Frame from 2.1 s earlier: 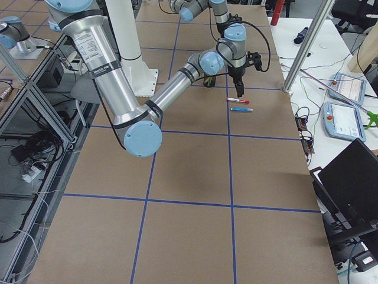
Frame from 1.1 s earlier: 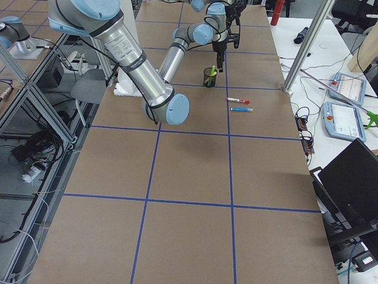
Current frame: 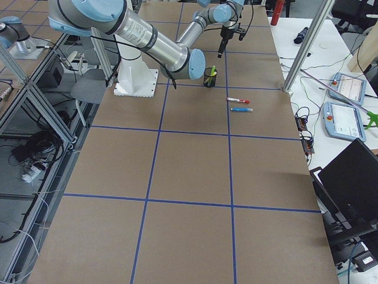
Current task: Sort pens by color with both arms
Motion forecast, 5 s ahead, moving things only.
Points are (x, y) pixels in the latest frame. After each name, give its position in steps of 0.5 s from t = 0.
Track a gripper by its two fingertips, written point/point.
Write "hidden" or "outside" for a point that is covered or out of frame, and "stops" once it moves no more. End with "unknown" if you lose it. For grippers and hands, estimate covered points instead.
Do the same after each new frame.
green marker pen: (211, 75) (211, 75) (211, 75) (211, 75) (211, 75) (211, 75) (211, 75) (211, 75) (213, 74) (214, 73) (217, 69)
robot's right gripper: (222, 51)/(219, 57) (219, 54)/(216, 59) (219, 59)/(217, 62) (218, 62)/(216, 65) (215, 63)/(213, 66) (215, 65)/(214, 67) (214, 66)/(213, 67) (213, 66)/(213, 68) (213, 67)/(212, 68) (214, 65)/(214, 66) (217, 61)/(217, 62)

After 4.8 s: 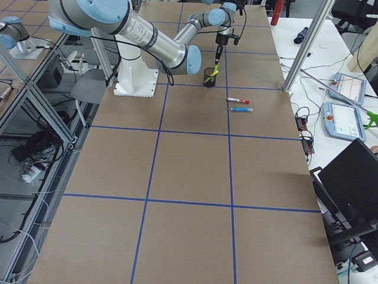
green marker pen: (214, 72) (220, 64) (228, 60) (236, 63) (242, 70) (247, 77) (244, 85) (238, 92) stops
robot's left gripper: (241, 15)/(233, 22) (241, 15)/(233, 22) (241, 15)/(233, 22) (240, 14)/(233, 21) (237, 13)/(230, 21) (235, 13)/(228, 20) (234, 13)/(228, 20) (234, 12)/(228, 19) (233, 14)/(228, 21) (232, 21)/(227, 27) (229, 30)/(224, 36)
robot's right gripper: (216, 64)/(216, 65) (220, 56)/(220, 57) (227, 48)/(227, 49) (240, 54)/(239, 55) (248, 62)/(248, 64) (245, 71)/(245, 73) (242, 74)/(242, 76) (243, 66)/(243, 73) (249, 61)/(250, 69) (254, 62)/(255, 72) (255, 71)/(258, 82)

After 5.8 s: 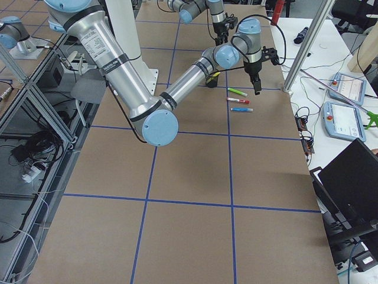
robot's left gripper: (227, 53)/(222, 60) (225, 63)/(221, 69) (221, 66)/(218, 71) (221, 67)/(217, 72) (221, 68)/(218, 73) (221, 70)/(218, 74) (221, 72)/(219, 75) (221, 73)/(220, 74) (220, 70)/(219, 71) (221, 62)/(220, 63) (227, 53)/(225, 54)
robot's right gripper: (252, 85)/(256, 97) (251, 88)/(255, 101) (250, 92)/(255, 105) stops

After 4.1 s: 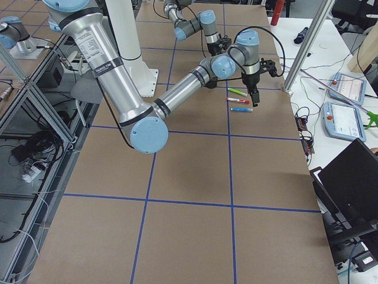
robot's left gripper: (220, 69)/(219, 70) (221, 60)/(220, 61) (228, 52)/(227, 53) (244, 53)/(242, 54) (257, 50)/(256, 51) (267, 48)/(266, 50) (266, 53)/(265, 55) (259, 61)/(258, 63) (259, 60)/(257, 62) (259, 56)/(254, 62) (257, 52)/(251, 59)
robot's right gripper: (250, 94)/(255, 106) (250, 94)/(255, 106) (249, 94)/(254, 106) (248, 97)/(253, 109) (246, 101)/(251, 113) stops

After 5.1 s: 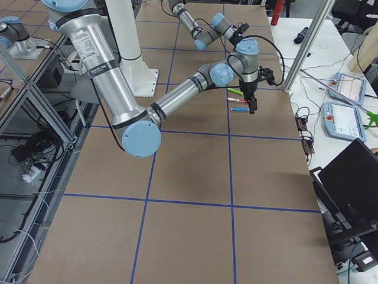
robot's left gripper: (257, 52)/(250, 59) (252, 48)/(245, 56) (245, 32)/(239, 40) (245, 8)/(238, 16) outside outside outside/(222, 4) outside/(219, 2) outside stops
robot's right gripper: (246, 101)/(252, 113) (248, 99)/(254, 112) (250, 103)/(257, 117) (248, 121)/(256, 136) (236, 148)/(243, 166) (212, 183)/(215, 203) (203, 192)/(204, 214) (204, 189)/(205, 210) (210, 181)/(212, 201) (214, 175)/(217, 195) (215, 175)/(217, 195)

